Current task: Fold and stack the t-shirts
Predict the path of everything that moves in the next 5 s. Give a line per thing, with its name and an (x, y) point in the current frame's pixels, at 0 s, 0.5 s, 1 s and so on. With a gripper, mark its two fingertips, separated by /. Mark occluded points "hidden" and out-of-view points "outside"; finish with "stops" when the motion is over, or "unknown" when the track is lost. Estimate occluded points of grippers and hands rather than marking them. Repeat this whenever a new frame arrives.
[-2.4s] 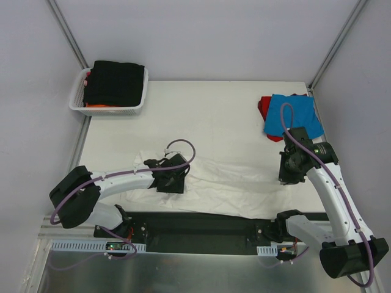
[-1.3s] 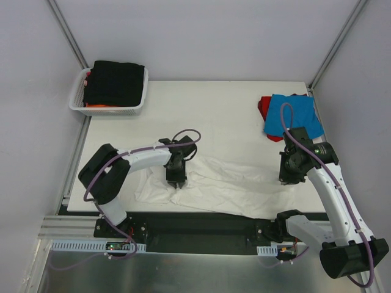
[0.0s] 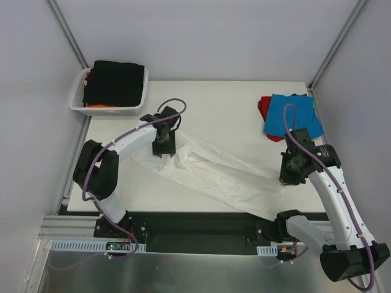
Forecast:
robot's left gripper: (162, 156)/(171, 156) (163, 165)/(171, 165) (166, 166)/(168, 166) (160, 158)/(163, 159) (147, 165)/(150, 166) (153, 169)/(157, 169) (169, 154)/(175, 155) (166, 166)/(172, 167) (169, 168)/(169, 168) (168, 154)/(168, 154) (155, 163)/(155, 163)
robot's right gripper: (284, 183)/(284, 183) (284, 182)/(284, 182) (284, 182)/(284, 182) (284, 179)/(284, 179) (277, 186)/(277, 186) (276, 193)/(277, 193) stops

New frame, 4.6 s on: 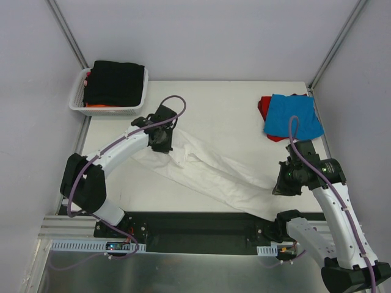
white t-shirt: (210, 172) (209, 173) (209, 174) (209, 173) (209, 173) (207, 173) (205, 173) (203, 173) (201, 172) (198, 170) (195, 167)
robot's left gripper: (167, 152)/(168, 152) (152, 167)/(153, 167) (145, 172)/(146, 172) (145, 166)/(146, 166) (145, 167)/(146, 167) (136, 166)/(155, 168) (144, 158)/(164, 158) (150, 156)/(168, 155) (154, 157)/(171, 157) (147, 155)/(162, 154) (138, 149)/(154, 148)
robot's right gripper: (275, 192)/(275, 193) (275, 195)/(275, 195) (275, 200)/(275, 200) (275, 200)/(275, 200) (272, 204)/(272, 204) (263, 198)/(280, 204) (263, 198)/(263, 198) (255, 186)/(255, 186) (259, 181)/(259, 181) (257, 186)/(257, 186) (256, 190)/(256, 190)

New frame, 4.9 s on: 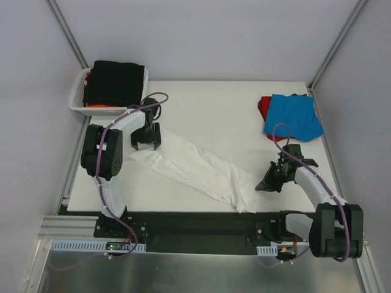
white t-shirt: (195, 167) (195, 167) (195, 167) (195, 167) (195, 167) (195, 167) (195, 168) (197, 168) (199, 164) (202, 160) (203, 160)
robot's left gripper: (138, 149)/(154, 148) (137, 153)/(153, 152) (138, 152)/(153, 152) (139, 150)/(155, 149) (140, 151)/(156, 151) (140, 150)/(156, 150) (140, 150)/(156, 150) (141, 150)/(157, 150) (140, 154)/(156, 154) (143, 156)/(159, 156) (142, 166)/(158, 164)
robot's right gripper: (257, 188)/(257, 188) (245, 178)/(245, 178) (252, 178)/(252, 178) (256, 173)/(256, 173) (249, 168)/(249, 168) (246, 173)/(246, 173) (245, 184)/(245, 184) (243, 184)/(243, 184) (257, 180)/(257, 180) (266, 166)/(266, 166) (270, 153)/(270, 153)

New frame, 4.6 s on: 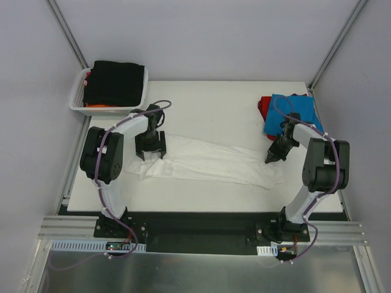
robot's left gripper: (143, 159)/(159, 158) (142, 166)/(158, 164) (141, 140)/(161, 136) (163, 154)/(164, 153) (183, 156)/(183, 156) (182, 157)/(183, 157) (175, 160)/(176, 160) (174, 163)/(174, 163) (163, 154)/(164, 154) (164, 153)/(165, 153) (174, 139)/(174, 139)
robot's right gripper: (267, 162)/(267, 162) (271, 153)/(271, 153) (271, 139)/(283, 147) (266, 155)/(266, 155) (242, 160)/(242, 160) (243, 161)/(243, 161) (244, 161)/(244, 161) (252, 159)/(252, 159) (252, 157)/(252, 157) (250, 162)/(250, 162) (239, 170)/(239, 170)

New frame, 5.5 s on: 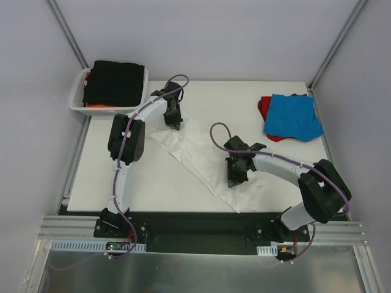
white t-shirt: (210, 161) (211, 160) (211, 157) (214, 155) (214, 155) (204, 158) (198, 159) (193, 159) stops
robot's left gripper: (177, 129)/(178, 128) (180, 125)/(181, 125) (186, 119)/(187, 119) (199, 118)/(199, 118) (197, 120)/(197, 119) (196, 118)/(197, 118) (197, 117)/(197, 117) (196, 117)/(198, 117) (169, 109)/(188, 103) (162, 180)/(178, 177) (158, 197)/(174, 194)
robot's right gripper: (229, 185)/(229, 185) (226, 189)/(226, 189) (234, 188)/(234, 188) (237, 189)/(237, 189) (244, 194)/(244, 194) (216, 203)/(216, 203) (199, 206)/(199, 206) (191, 205)/(194, 204) (212, 182)/(231, 180) (220, 196)/(234, 193) (224, 209)/(239, 207)

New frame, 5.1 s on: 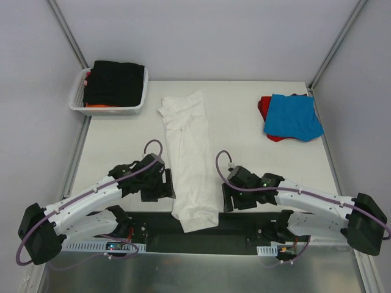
white t-shirt: (190, 159) (190, 159) (190, 159) (190, 159) (190, 159) (190, 159) (190, 158) (189, 154) (189, 146) (189, 143) (190, 148)
robot's left gripper: (158, 199)/(175, 196) (160, 215)/(177, 213) (172, 206)/(189, 204) (169, 210)/(185, 208) (172, 211)/(188, 208) (175, 211)/(191, 209) (188, 206)/(188, 206) (186, 200)/(188, 200) (184, 183)/(185, 182) (186, 179)/(187, 178) (184, 189)/(185, 189)
robot's right gripper: (224, 210)/(239, 208) (221, 218)/(235, 216) (214, 217)/(227, 214) (212, 210)/(226, 207) (209, 210)/(221, 210) (207, 211)/(214, 210) (211, 208)/(211, 208) (210, 203)/(210, 203) (207, 186)/(207, 186) (210, 184)/(210, 184) (212, 195)/(212, 195)

